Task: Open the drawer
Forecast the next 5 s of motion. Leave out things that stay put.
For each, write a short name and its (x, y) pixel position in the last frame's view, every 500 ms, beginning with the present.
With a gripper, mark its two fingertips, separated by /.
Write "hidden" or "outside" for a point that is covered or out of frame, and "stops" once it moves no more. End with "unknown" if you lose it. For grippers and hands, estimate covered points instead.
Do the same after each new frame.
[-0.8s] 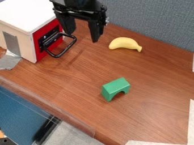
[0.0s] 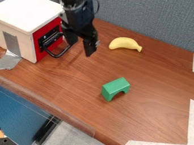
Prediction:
wooden drawer with red front: (32, 32) (32, 32) (32, 32) (32, 32) (32, 32) (32, 32) (32, 32) (33, 33) (39, 35) (46, 38) (53, 41)
black robot gripper: (72, 45)/(89, 56) (72, 45)/(86, 58) (71, 45)/(83, 59) (69, 46)/(80, 58) (67, 47)/(78, 58) (65, 48)/(74, 57) (66, 51)/(70, 54) (68, 52)/(71, 54) (74, 52)/(78, 54) (81, 54)/(86, 56) (89, 57)/(94, 59)

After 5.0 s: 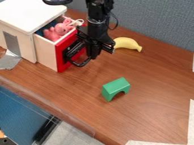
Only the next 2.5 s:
wooden drawer with red front: (53, 41) (60, 44) (64, 45) (65, 45) stops
black robot gripper: (89, 57)/(94, 59) (98, 58)/(102, 59) (102, 58)/(106, 60) (103, 56)/(111, 59) (104, 52)/(116, 57) (104, 50)/(120, 56)

